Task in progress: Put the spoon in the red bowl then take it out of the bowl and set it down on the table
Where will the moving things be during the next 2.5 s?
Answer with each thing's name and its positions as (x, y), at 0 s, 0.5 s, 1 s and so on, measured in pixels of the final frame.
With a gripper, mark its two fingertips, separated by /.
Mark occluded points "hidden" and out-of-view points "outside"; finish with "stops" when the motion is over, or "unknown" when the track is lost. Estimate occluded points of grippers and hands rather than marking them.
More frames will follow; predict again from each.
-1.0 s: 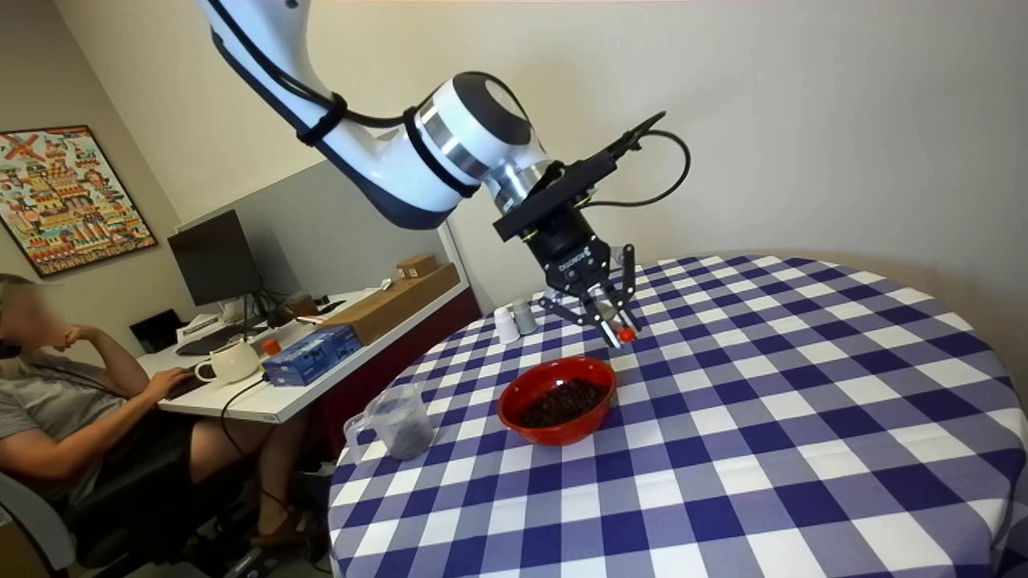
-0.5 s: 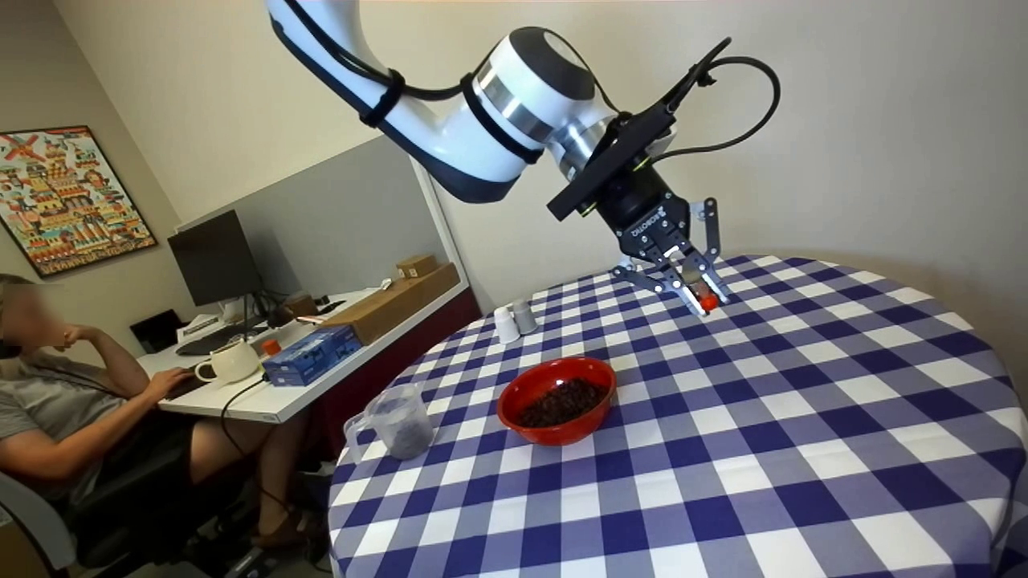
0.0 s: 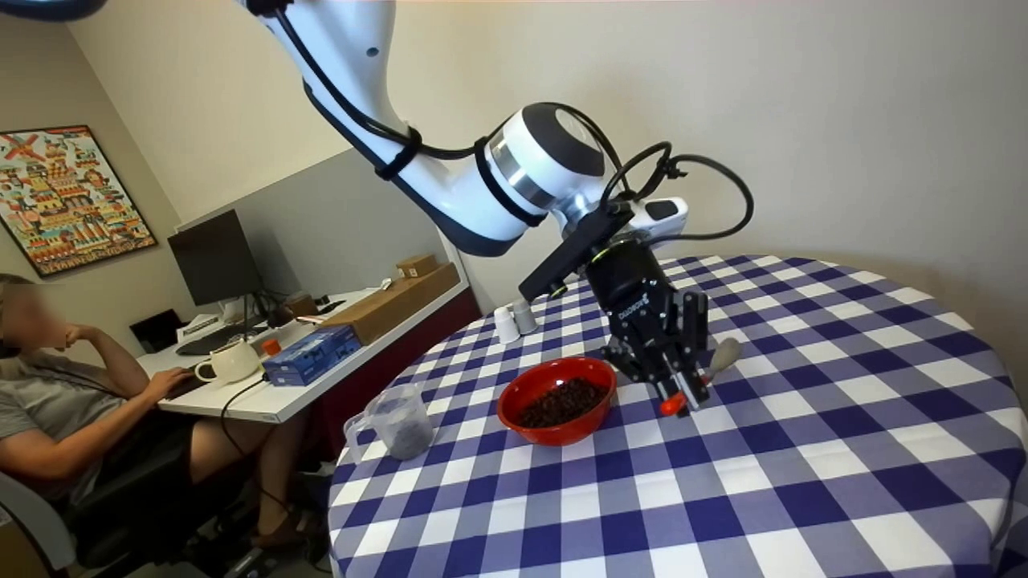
spoon with red handle: (702, 377) (655, 434) (650, 465) (662, 488) stops
gripper: (704, 408)/(689, 415) (624, 477)/(610, 478) (633, 508)/(617, 507) (661, 516)/(602, 512) (664, 326)/(596, 342) (595, 175)/(545, 212)

